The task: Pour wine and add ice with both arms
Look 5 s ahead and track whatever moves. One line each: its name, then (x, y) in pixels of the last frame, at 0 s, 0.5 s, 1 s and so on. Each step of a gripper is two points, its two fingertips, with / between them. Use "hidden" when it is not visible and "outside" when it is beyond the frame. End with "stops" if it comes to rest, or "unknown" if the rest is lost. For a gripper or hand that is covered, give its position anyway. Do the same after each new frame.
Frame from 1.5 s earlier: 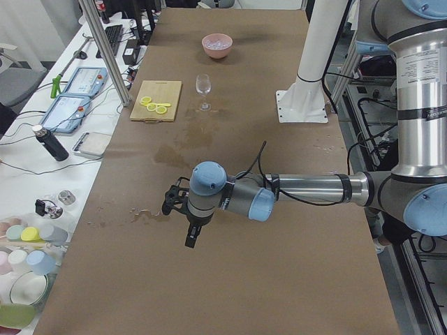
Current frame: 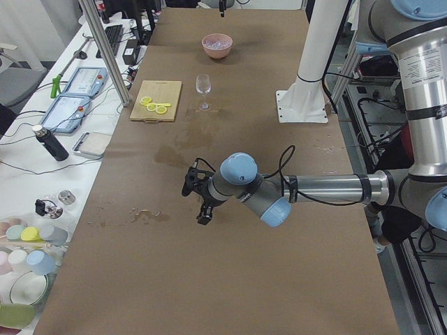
robot's left gripper: (199, 216)/(206, 193) (201, 200)/(210, 179) (202, 198)/(213, 178) (202, 205)/(213, 186) (198, 203)/(209, 185) (201, 203)/(212, 185) (204, 207)/(215, 190) (202, 203)/(213, 187) (201, 203)/(212, 187) (199, 202)/(209, 186) (195, 202)/(205, 186)
robot's right gripper: (224, 20)/(226, 14) (219, 27)/(221, 20) (215, 34)/(217, 27) (214, 37)/(216, 30) (215, 41)/(217, 34) (217, 45)/(219, 38) (218, 49)/(220, 42) (218, 51)/(221, 43) stops

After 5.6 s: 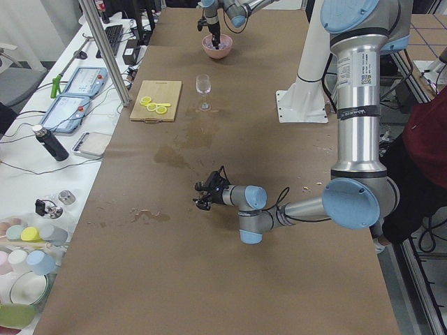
steel jigger: (200, 193) (200, 193) (200, 193) (200, 193) (199, 192) (198, 191) (198, 190) (197, 177) (194, 159) (189, 131) (185, 107)
clear ice cube: (217, 47) (217, 47) (217, 47) (217, 47) (217, 47) (217, 47) (217, 47) (215, 45) (213, 42) (212, 39) (210, 36)
robot's left gripper: (194, 200)/(203, 186) (194, 199)/(201, 187) (195, 199)/(201, 190) (196, 197)/(200, 191) (196, 197)/(200, 191) (197, 195)/(199, 192) (197, 193)/(199, 189) (198, 182)/(201, 178) (193, 157)/(196, 154) (189, 128)/(192, 125) (185, 107)/(187, 104)
robot's right gripper: (219, 51)/(220, 46) (219, 51)/(220, 47) (217, 49)/(219, 45) (217, 48)/(218, 45) (218, 50)/(219, 45) (219, 50)/(220, 46) (219, 50)/(220, 47) (217, 47)/(218, 45) (215, 43)/(216, 40) (213, 40)/(214, 38) (212, 38)/(213, 36)

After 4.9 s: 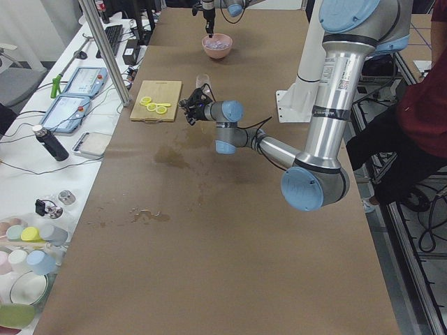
steel jigger: (185, 110) (186, 98) (188, 91) (192, 87) (195, 83) (194, 82) (195, 83) stops
clear ice cube: (210, 37) (209, 34) (209, 31) (209, 30) (210, 28) stops
robot's left gripper: (185, 112)/(188, 109) (186, 100)/(188, 96) (190, 95)/(193, 92) (193, 86)/(196, 84) (192, 85)/(195, 84) (191, 85)/(194, 85) (190, 85)/(193, 86) (194, 86)/(197, 87) stops
robot's right gripper: (212, 39)/(213, 37) (211, 36)/(212, 34) (211, 33)/(212, 31) (211, 32)/(213, 30) (211, 30)/(212, 28) stops

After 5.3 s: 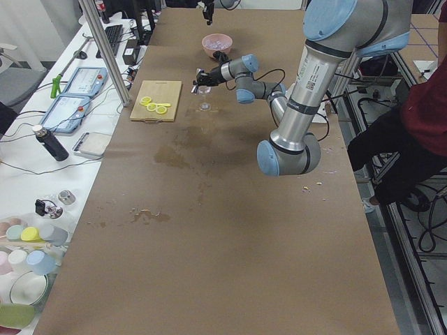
clear ice cube: (209, 24) (208, 24) (207, 23) (207, 23) (207, 23) (206, 23) (206, 23) (205, 22) (205, 22) (204, 22) (199, 26)
robot's left gripper: (193, 84)/(195, 86) (191, 84)/(194, 86) (189, 83)/(192, 85) (189, 84)/(191, 87) (188, 83)/(191, 86) (187, 79)/(190, 82) (187, 78)/(189, 81) (186, 77)/(188, 80) (186, 76)/(187, 80) (187, 71)/(189, 75) (188, 74)/(191, 76)
robot's right gripper: (210, 27)/(211, 25) (208, 26)/(210, 24) (208, 26)/(209, 24) (208, 26)/(209, 24) (208, 26)/(209, 24) (207, 25)/(209, 23) (207, 25)/(209, 23) (207, 25)/(209, 23) (206, 25)/(208, 23) (205, 25)/(207, 23) (200, 28)/(202, 26)

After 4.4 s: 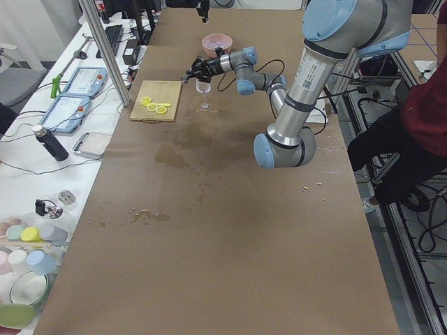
steel jigger: (191, 75) (190, 77) (189, 83) (189, 97) (189, 122) (189, 149) (189, 173) (191, 178) (193, 183) (194, 187) (194, 189)
clear ice cube: (205, 22) (200, 26) (196, 30) (194, 34) (194, 50) (195, 64) (199, 70) (200, 72) (201, 75) (202, 80) (202, 86)
robot's left gripper: (186, 73)/(188, 76) (189, 73)/(191, 75) (184, 87)/(187, 88) (185, 112)/(189, 111) (186, 133)/(189, 131) (183, 156)/(186, 154) (184, 178)/(187, 175) (188, 191)/(191, 187) (192, 189)/(195, 185) (193, 191)/(196, 187) (194, 194)/(196, 191)
robot's right gripper: (206, 25)/(207, 22) (201, 28)/(203, 25) (196, 33)/(198, 31) (194, 41)/(196, 38) (193, 57)/(195, 54) (195, 68)/(197, 65) (199, 72)/(200, 68) (200, 73)/(201, 70) (202, 77)/(203, 74) stops

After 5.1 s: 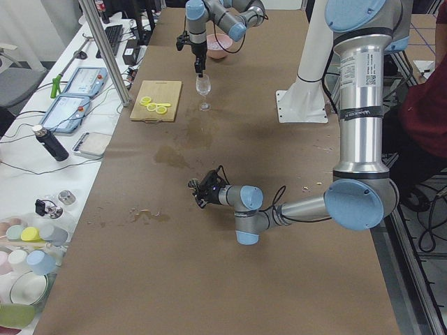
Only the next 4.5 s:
robot's left gripper: (194, 194)/(197, 191) (194, 193)/(197, 189) (195, 193)/(197, 189) (194, 192)/(197, 189) (194, 193)/(198, 188) (193, 194)/(199, 186) (194, 202)/(205, 187) (192, 207)/(203, 189) (170, 201)/(179, 179) (155, 213)/(164, 189)
robot's right gripper: (201, 78)/(203, 71) (191, 53)/(194, 47) (197, 22)/(199, 17) (199, 7)/(198, 1) (205, 7)/(204, 1) (212, 10)/(211, 4) (217, 11)/(217, 5) stops

